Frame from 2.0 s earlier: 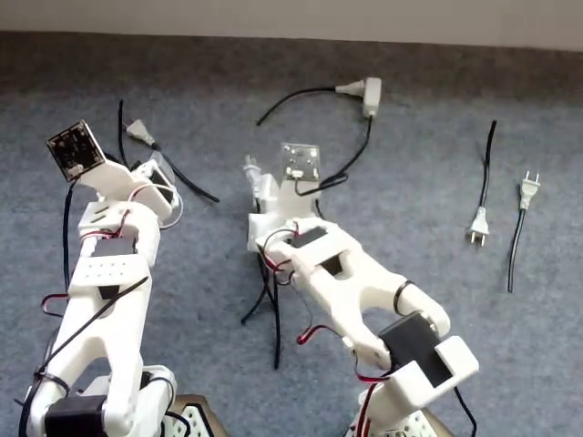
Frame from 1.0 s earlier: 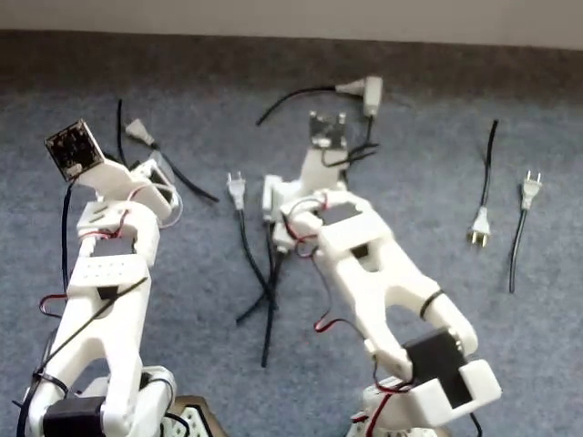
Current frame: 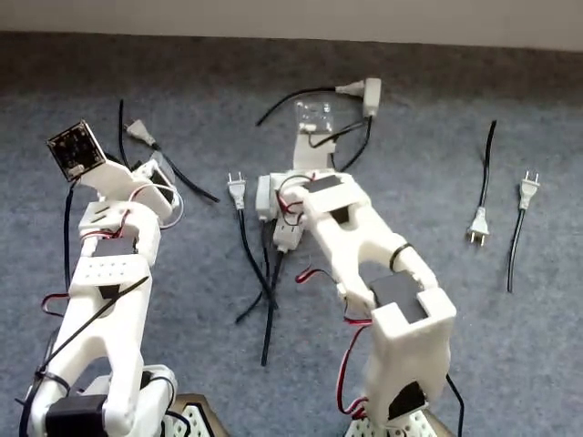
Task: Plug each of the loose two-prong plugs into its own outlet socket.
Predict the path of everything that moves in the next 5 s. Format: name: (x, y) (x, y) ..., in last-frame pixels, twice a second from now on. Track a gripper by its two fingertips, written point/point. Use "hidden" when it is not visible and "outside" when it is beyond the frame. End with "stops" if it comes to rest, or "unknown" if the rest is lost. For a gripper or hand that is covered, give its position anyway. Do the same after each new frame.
white two-prong plug with black cord: (237, 191) (196, 204) (183, 214) (183, 214) (183, 214) hidden (183, 214) (176, 216) (167, 213) (162, 211) (165, 208)
white outlet socket with black cord: (266, 198) (216, 203) stops
left gripper: (144, 168)/(159, 158) (144, 168)/(159, 158) (144, 168)/(159, 158) (146, 167)/(161, 159) (158, 166)/(172, 164) (180, 209)/(210, 208) (159, 215)/(189, 209) (155, 218)/(186, 215) (151, 216)/(175, 211) (152, 216)/(170, 209) (155, 213)/(173, 207)
right gripper: (280, 200)/(289, 201) (229, 208)/(238, 206) (257, 199)/(266, 198) (392, 165)/(401, 168) (396, 216)/(405, 218) (394, 238)/(404, 240) stops

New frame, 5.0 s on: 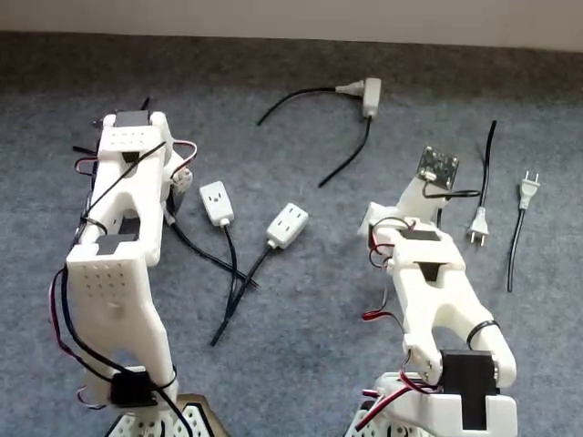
white two-prong plug with black cord: (165, 208) (190, 151) hidden hidden hidden (179, 264) (181, 260) (183, 259) (188, 256) stops
left gripper: (155, 213)/(173, 207) (180, 153)/(199, 149) (148, 123)/(167, 123) (100, 236)/(115, 248) (141, 254)/(154, 266) (167, 260)/(180, 271) (162, 253)/(175, 263) (161, 251)/(175, 262) (174, 252)/(187, 263) stops

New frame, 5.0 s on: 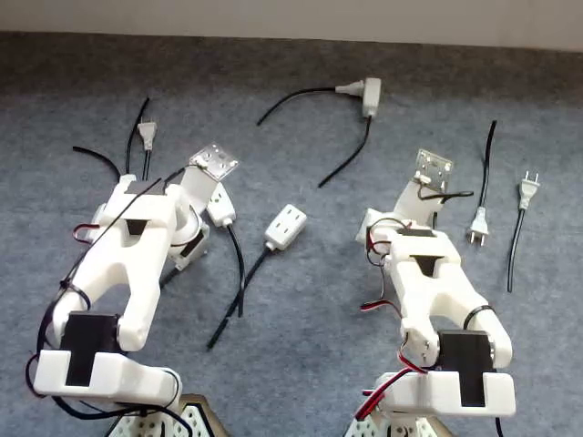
white two-prong plug with black cord: (190, 256) hidden hidden (179, 242) (184, 243) (184, 243) (182, 244) (176, 244) (172, 239) stops
left gripper: (179, 250)/(190, 260) (190, 256)/(202, 267) (177, 250)/(189, 260) (151, 236)/(164, 245) (148, 231)/(164, 240) (160, 231)/(181, 244) (164, 233)/(189, 249) (159, 236)/(182, 253) (159, 234)/(179, 246) stops

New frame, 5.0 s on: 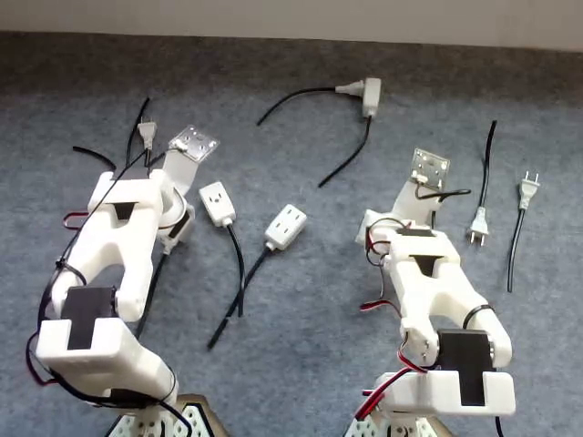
white two-prong plug with black cord: (173, 239) (176, 237) hidden hidden (234, 214) (236, 204) (235, 199) (259, 207) hidden hidden (264, 208)
left gripper: (164, 233)/(181, 244) (168, 230)/(183, 243) (156, 201)/(171, 213) (195, 178)/(210, 189) (226, 200)/(244, 207) (233, 190)/(253, 196) (232, 186)/(254, 190) (253, 196)/(274, 203) (257, 208)/(277, 216) (257, 210)/(278, 218) (257, 202)/(278, 208)
right gripper: (390, 240)/(399, 243) (390, 240)/(399, 243) (390, 240)/(399, 243) (390, 240)/(399, 243) (389, 238)/(399, 240) (388, 231)/(397, 234) (376, 183)/(385, 185) (275, 156)/(283, 150) (243, 193)/(250, 190) (258, 177)/(264, 175) (304, 164)/(310, 162)

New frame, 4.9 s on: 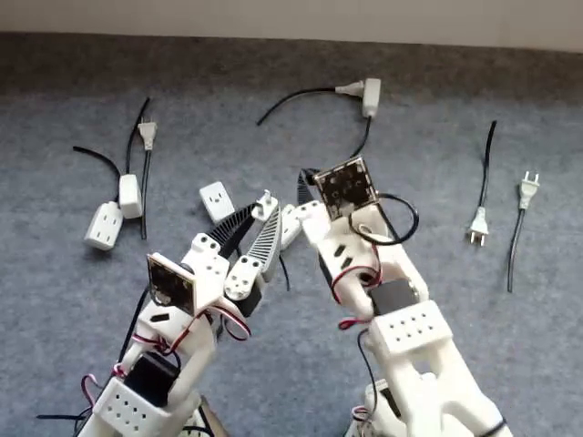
white two-prong plug with black cord: (264, 208) (264, 208) (264, 208) (264, 213) (267, 208) (256, 204) (252, 193) (256, 182) hidden hidden (284, 211)
left gripper: (257, 202)/(278, 208) (257, 203)/(278, 208) (257, 203)/(278, 208) (259, 204)/(277, 209) (261, 203)/(277, 207) (248, 201)/(266, 205) (243, 189)/(262, 194) (253, 179)/(272, 184) (264, 186)/(282, 186) (269, 198)/(287, 195) (275, 211)/(292, 203)
right gripper: (301, 171)/(307, 169) (316, 136)/(322, 133) (267, 183)/(272, 179) (254, 189)/(260, 185) (306, 157)/(312, 155) (381, 173)/(388, 173) (414, 218)/(421, 219) (411, 248)/(419, 249) stops

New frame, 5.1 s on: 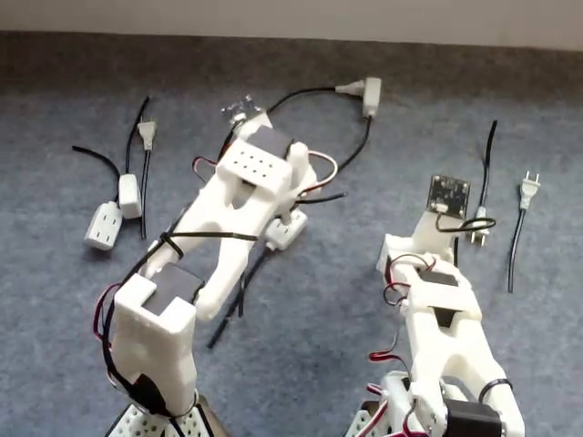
white two-prong plug with black cord: (284, 211) (288, 209) (292, 209) (298, 212) (293, 211) (293, 211) (282, 206) (283, 207) (283, 208) (270, 219) (252, 231)
white outlet socket with black cord: (286, 228) (286, 228) (286, 229) (286, 228) (285, 228) (285, 228) (280, 227) (280, 228) (280, 228) (264, 240) (244, 255)
left gripper: (276, 213)/(292, 205) (279, 212)/(296, 204) (282, 212)/(299, 204) (289, 215)/(305, 207) (284, 214)/(301, 206) (284, 214)/(301, 206) (273, 209)/(290, 200) (274, 211)/(290, 202) (274, 212)/(290, 203) (261, 222)/(277, 212) (244, 234)/(260, 224)

